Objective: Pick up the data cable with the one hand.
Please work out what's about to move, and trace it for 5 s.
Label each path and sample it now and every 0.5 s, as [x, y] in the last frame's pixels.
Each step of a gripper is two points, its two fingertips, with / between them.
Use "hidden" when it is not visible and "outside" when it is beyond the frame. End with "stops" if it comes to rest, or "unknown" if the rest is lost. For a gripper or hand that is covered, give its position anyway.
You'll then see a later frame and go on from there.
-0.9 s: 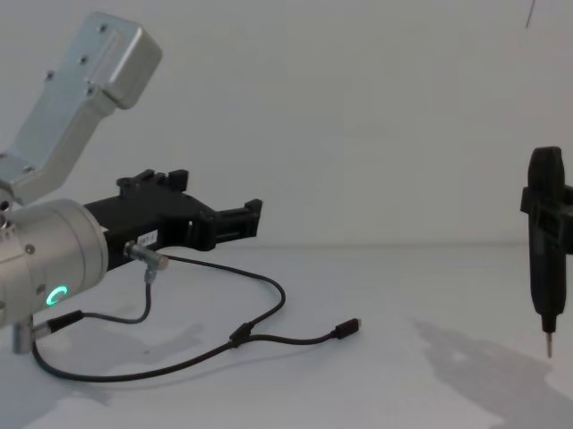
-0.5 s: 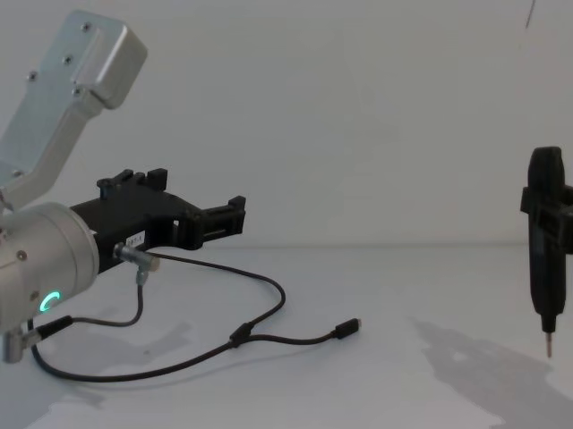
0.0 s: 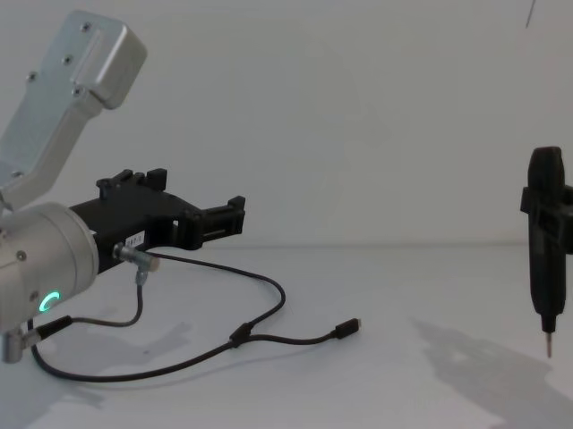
black data cable: [185, 315] [185, 315] [185, 315] [185, 315] [185, 315] [185, 315] [185, 315] [187, 314] [194, 314] [199, 312] [200, 308]
black voltage tester pen: [547, 240] [547, 240] [547, 240] [547, 240] [547, 240] [547, 240] [547, 240] [547, 240] [547, 240] [547, 238] [533, 212]
left gripper: [238, 210]/[158, 180] [239, 211]/[159, 181] [260, 230]/[186, 200] [286, 285]/[222, 251] [286, 331]/[231, 293] [276, 356]/[226, 316] [277, 359]/[240, 330] [277, 346]/[259, 331] [282, 331]/[273, 321] [285, 313]/[281, 307] [284, 297]/[280, 291]
right gripper: [528, 200]/[555, 197] [528, 200]/[555, 197] [528, 200]/[555, 197] [528, 200]/[555, 197] [528, 200]/[555, 197] [528, 200]/[555, 197] [528, 200]/[555, 197] [528, 200]/[555, 197] [528, 200]/[555, 197] [528, 199]/[555, 195] [516, 174]/[543, 171]

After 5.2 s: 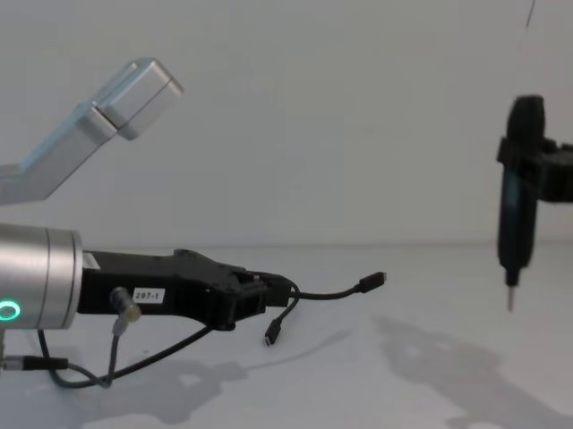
black voltage tester pen: [520, 189] [453, 121] [416, 112] [409, 111] [425, 106] [435, 127] [442, 154] [449, 181] [436, 172] [422, 181] [415, 178]
right gripper: [505, 151]/[532, 149] [443, 77]/[467, 79] [408, 64]/[432, 70] [407, 64]/[430, 69] [427, 62]/[449, 67] [434, 86]/[456, 90] [438, 116]/[459, 120] [441, 147]/[461, 150] [430, 133]/[450, 138] [415, 143]/[436, 147] [409, 141]/[430, 146]

